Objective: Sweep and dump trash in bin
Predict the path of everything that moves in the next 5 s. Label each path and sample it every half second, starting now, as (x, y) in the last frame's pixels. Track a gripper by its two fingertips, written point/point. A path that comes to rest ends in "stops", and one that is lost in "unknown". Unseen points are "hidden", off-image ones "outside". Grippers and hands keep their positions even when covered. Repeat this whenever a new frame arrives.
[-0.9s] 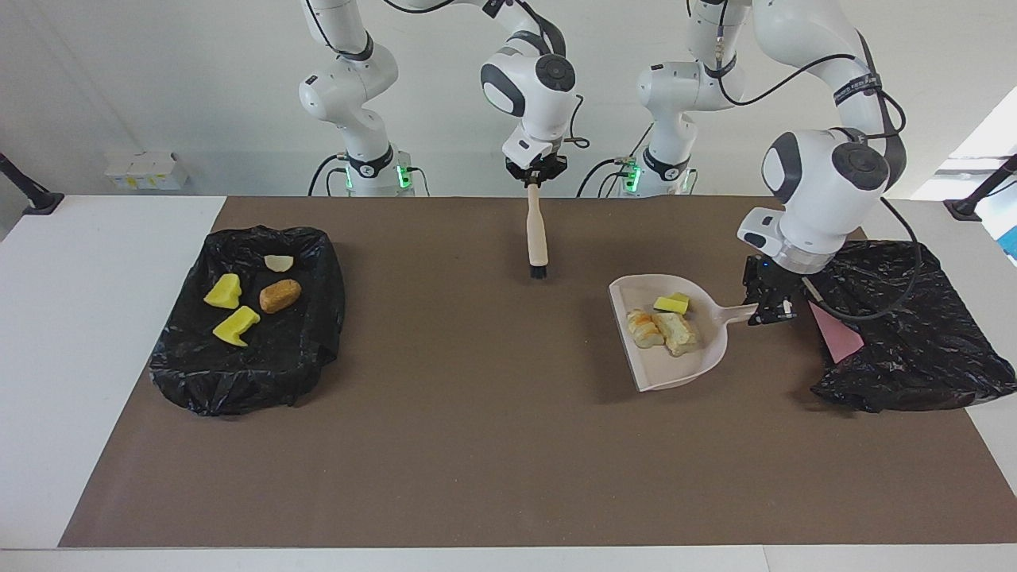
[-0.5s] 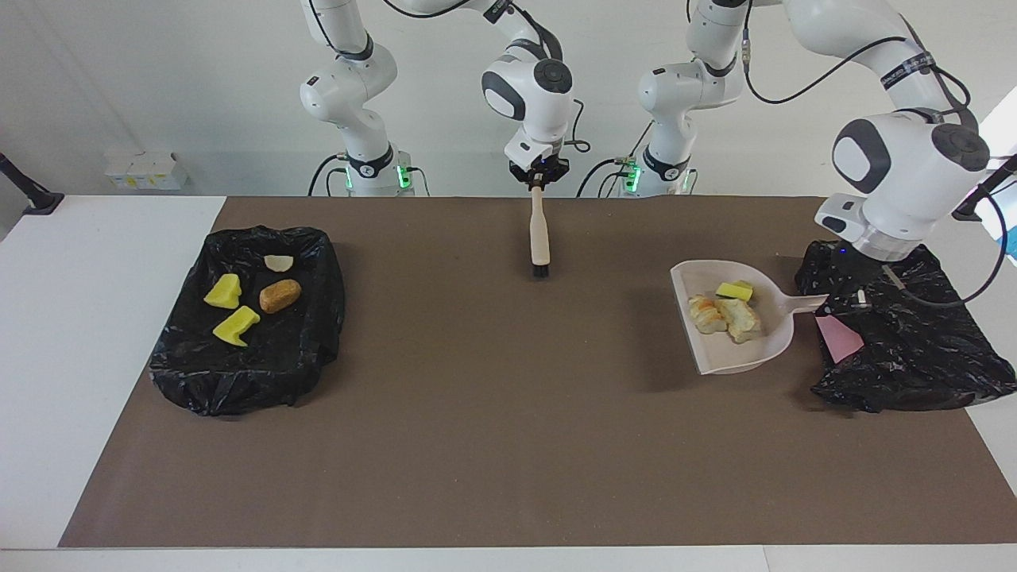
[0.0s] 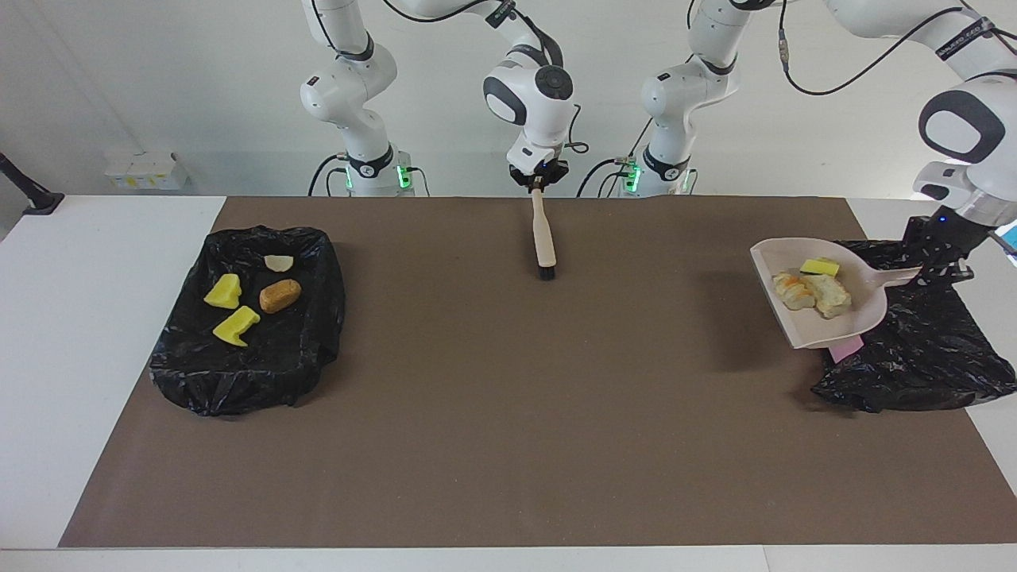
pale pink dustpan: (820, 291) (890, 281) (940, 288) (969, 275) (963, 267) (896, 280) (817, 308) (747, 328) (662, 340) (599, 361) (573, 376)
yellow sponge scrap: (820, 267) (885, 256) (920, 260) (911, 267) hidden hidden (901, 272) stops
small golden pastry piece: (793, 291) (858, 285) (870, 303) (864, 309) (858, 310) (858, 310) hidden (858, 310) stops
pale bread chunk: (828, 296) (896, 283) (933, 289) (927, 304) hidden hidden (920, 311) stops
robot's left gripper: (904, 274)/(912, 287) (987, 254)/(996, 266) outside outside outside (964, 223)/(978, 235) (867, 242)/(884, 251) (754, 256)/(771, 260) (649, 260)/(665, 262) (574, 297)/(588, 298) (553, 309)/(571, 310)
robot's right gripper: (531, 191)/(541, 190) (525, 193)/(546, 192) (507, 210)/(547, 211) (422, 219)/(470, 221) (332, 201)/(388, 209) (292, 191)/(347, 202) (273, 189)/(326, 203) (273, 190)/(326, 203) (250, 193)/(308, 200) (251, 181)/(310, 185) (244, 178)/(303, 180)

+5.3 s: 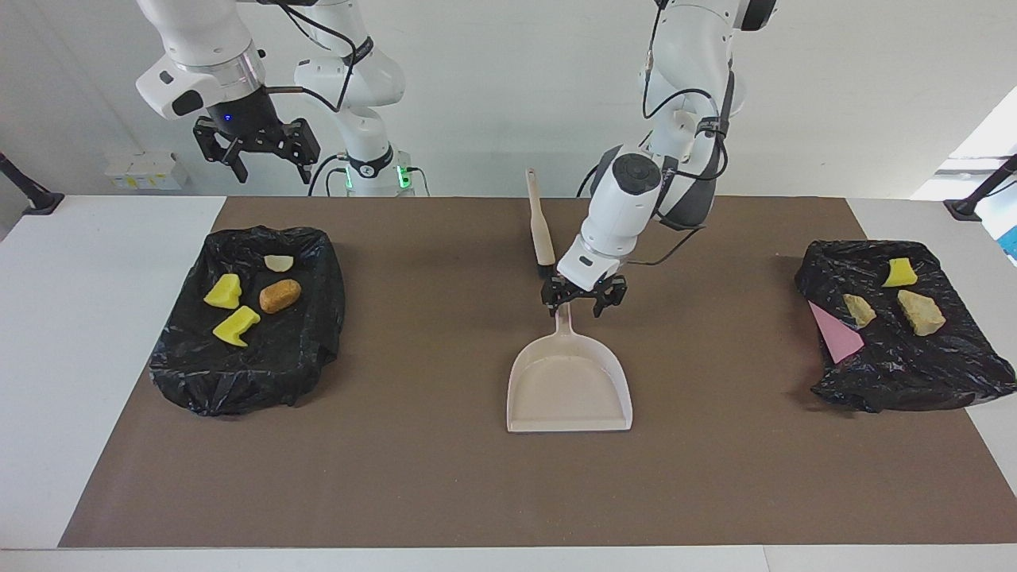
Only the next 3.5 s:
robot's left gripper: (554, 314)/(593, 315) (624, 328)/(668, 325) (718, 301)/(765, 304) (764, 268)/(816, 274) (810, 234)/(864, 236) (793, 233)/(848, 234) (785, 222)/(843, 222) (780, 216)/(836, 218)

